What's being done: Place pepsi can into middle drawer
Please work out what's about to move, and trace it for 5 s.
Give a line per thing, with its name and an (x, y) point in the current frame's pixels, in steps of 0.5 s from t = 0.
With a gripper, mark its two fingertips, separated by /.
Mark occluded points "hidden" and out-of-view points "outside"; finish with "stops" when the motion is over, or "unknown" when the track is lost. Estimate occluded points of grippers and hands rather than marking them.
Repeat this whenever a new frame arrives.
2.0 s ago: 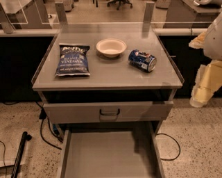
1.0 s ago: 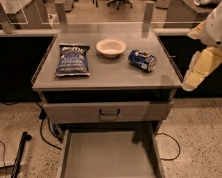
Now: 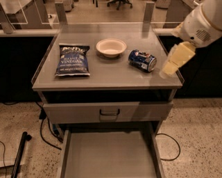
blue pepsi can: (143, 60) (143, 60) (143, 60) (143, 60) (143, 60) (143, 60) (143, 60) (142, 61) (142, 61) (139, 61) (138, 57)
robot gripper with yellow fingers: (163, 75)/(173, 33) (154, 72)/(167, 34) (145, 68)/(161, 36) (140, 71)/(156, 41) (136, 73)/(152, 45) (136, 74)/(151, 49) (135, 76)/(149, 51) (136, 73)/(147, 54) (138, 70)/(145, 57) (136, 70)/(144, 56) (137, 66)/(144, 52)

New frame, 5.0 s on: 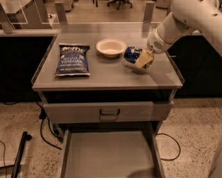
blue pepsi can: (138, 57) (142, 52) (151, 53) (161, 61) (167, 75) (167, 88) (154, 96) (141, 112) (133, 125) (131, 128) (126, 130)
robot gripper with yellow fingers: (137, 66)/(144, 52) (141, 62)/(148, 46) (150, 64)/(158, 45) (160, 73)/(168, 52) (165, 89)/(174, 66) (164, 102)/(174, 78) (153, 111)/(162, 87) (140, 127)/(148, 105) (132, 139)/(139, 119) (130, 141)/(137, 122) (125, 143)/(133, 124)

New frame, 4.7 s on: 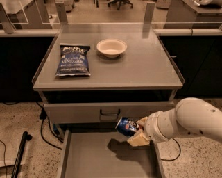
blue pepsi can: (130, 129) (124, 131) (119, 133) (116, 137) (115, 140) (114, 142) (115, 144) (116, 147) (116, 148) (117, 147) (117, 146)
robot gripper with yellow fingers: (129, 142)/(137, 123) (123, 143)/(131, 125) (118, 144)/(125, 127) (115, 147)/(121, 131) (114, 150)/(120, 134) (113, 152)/(119, 136) (114, 154)/(120, 139) (115, 156)/(120, 141) (115, 157)/(121, 142) (115, 156)/(121, 141) (116, 155)/(122, 140)

